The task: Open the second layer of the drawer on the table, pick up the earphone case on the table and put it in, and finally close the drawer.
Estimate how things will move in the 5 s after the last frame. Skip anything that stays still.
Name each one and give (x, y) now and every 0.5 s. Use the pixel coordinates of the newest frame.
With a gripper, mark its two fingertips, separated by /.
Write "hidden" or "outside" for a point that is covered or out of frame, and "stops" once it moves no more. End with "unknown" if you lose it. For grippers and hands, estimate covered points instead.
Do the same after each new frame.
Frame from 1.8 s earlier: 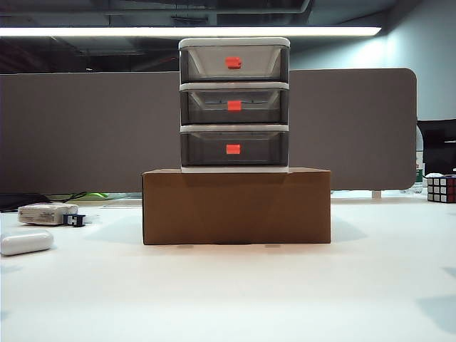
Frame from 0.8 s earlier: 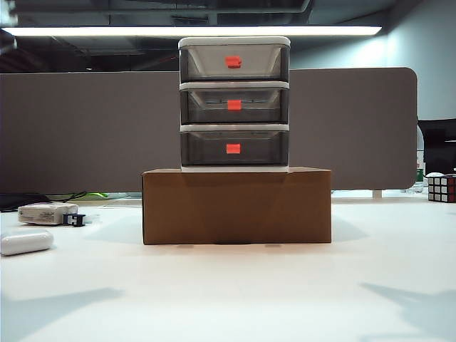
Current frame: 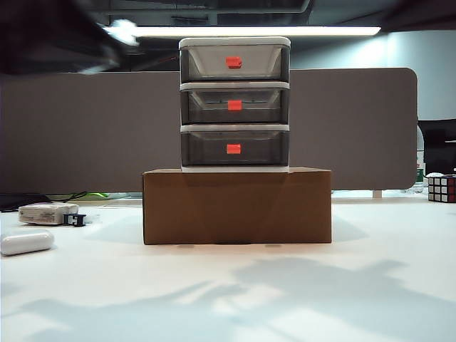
robot's left gripper: (111, 50)/(121, 44) (217, 105)/(225, 104) (228, 109)/(242, 106) (228, 111)/(244, 107) (229, 106)/(246, 103) stops
robot's right gripper: (381, 32)/(381, 32) outside outside (286, 2)/(286, 2) (284, 19)/(284, 19) (284, 20)/(284, 20) (284, 33)/(284, 33) (277, 52)/(277, 52) (274, 53)/(274, 53) (255, 60)/(255, 60) (257, 64)/(257, 64)

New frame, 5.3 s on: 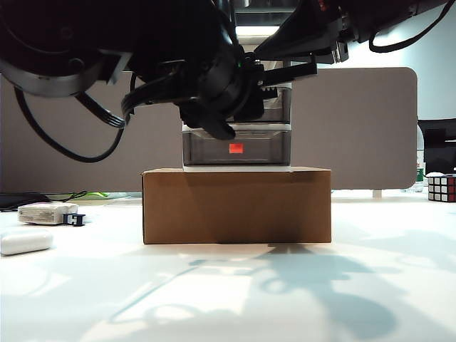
robot's left gripper: (233, 104)/(237, 104) (245, 99)/(248, 99) (249, 93)/(252, 92) (213, 66)/(250, 63) (56, 6)/(61, 5) (9, 142)/(12, 141) outside/(21, 154) (25, 196)/(56, 205) (6, 187)/(28, 186) (9, 226)/(25, 228) (14, 234)/(29, 238)
robot's right gripper: (258, 64)/(258, 64) (264, 73)/(264, 73) (264, 73)/(264, 73) (264, 72)/(264, 72) (261, 71)/(261, 71) (261, 67)/(261, 67) (259, 66)/(259, 66) (258, 66)/(258, 66) (260, 71)/(260, 71) (261, 76)/(261, 76) (262, 77)/(262, 77)

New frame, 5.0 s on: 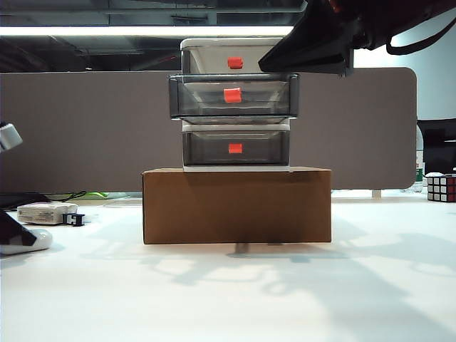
white earphone case: (26, 242) (28, 242) (34, 230) (62, 93) (175, 52) (203, 52) (236, 106) (236, 106) (237, 107) (238, 111) (238, 115)
robot's left gripper: (15, 234)/(29, 240) (31, 239)/(45, 252) (34, 241)/(42, 249) (66, 100)/(72, 102) (189, 29)/(198, 30) (213, 49)/(222, 47) (212, 51)/(222, 49) (225, 79)/(225, 78) (225, 109)/(226, 108) (221, 98)/(222, 98) (225, 104)/(226, 105)
robot's right gripper: (262, 77)/(262, 77) (262, 77)/(262, 77) (262, 77)/(262, 77) (262, 77)/(262, 77) (266, 50)/(266, 50) (271, 34)/(271, 34) (271, 34)/(271, 34) outside (241, 48)/(241, 48) (249, 59)/(249, 59) (251, 61)/(251, 61)

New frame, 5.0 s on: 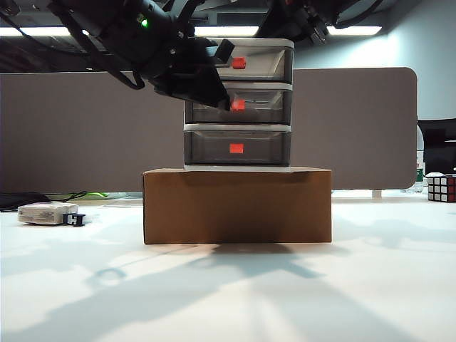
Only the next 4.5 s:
robot's left gripper: (225, 105)/(226, 105) (158, 36)/(159, 36) outside outside outside (2, 80)/(3, 80) outside outside outside outside
robot's right gripper: (251, 61)/(251, 61) (277, 17)/(277, 17) (368, 7)/(368, 7) (447, 35)/(447, 35) (447, 60)/(447, 60) (440, 96)/(440, 96) outside outside outside outside

